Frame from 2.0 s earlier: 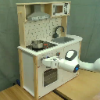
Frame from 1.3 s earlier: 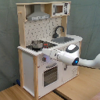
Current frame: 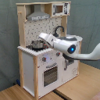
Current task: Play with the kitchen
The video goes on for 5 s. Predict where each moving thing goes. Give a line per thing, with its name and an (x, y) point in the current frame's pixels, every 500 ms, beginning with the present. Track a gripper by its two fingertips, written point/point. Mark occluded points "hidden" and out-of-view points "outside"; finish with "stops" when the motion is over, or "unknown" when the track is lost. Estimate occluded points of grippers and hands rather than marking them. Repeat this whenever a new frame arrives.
gripper: (39, 36)/(44, 41) (39, 32)/(43, 39) (38, 30)/(43, 38) (38, 30)/(42, 38) (37, 29)/(42, 38) (37, 30)/(41, 39) (37, 32)/(42, 40) (38, 33)/(42, 41) (38, 35)/(43, 42) (38, 38)/(43, 45) (37, 40)/(43, 46)

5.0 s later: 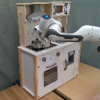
small steel pot: (37, 44) (37, 44) (37, 44) (37, 44) (37, 45) (40, 42) (43, 40) (47, 38) (50, 37) (53, 37) (55, 38)
gripper: (37, 40)/(43, 46) (38, 41)/(43, 46) (37, 43)/(43, 48) (38, 46)/(41, 48) (40, 47)/(40, 47) (44, 45)/(44, 45) (48, 41)/(48, 41) (52, 39)/(52, 39) (55, 38)/(55, 38) (59, 38)/(59, 38) (61, 38)/(61, 38)

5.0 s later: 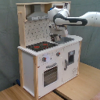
small steel pot: (55, 38) (58, 39) (59, 38) (60, 37) (60, 36) (61, 38) (62, 40) (62, 41) stops
gripper: (61, 38)/(61, 38) (63, 39)/(63, 39) (64, 39)/(64, 39) (65, 39)/(65, 39) (65, 37)/(65, 37) (66, 40)/(66, 40) (66, 41)/(66, 41) (64, 41)/(67, 42) (62, 39)/(67, 42) (62, 41)/(67, 44) (63, 39)/(68, 41)

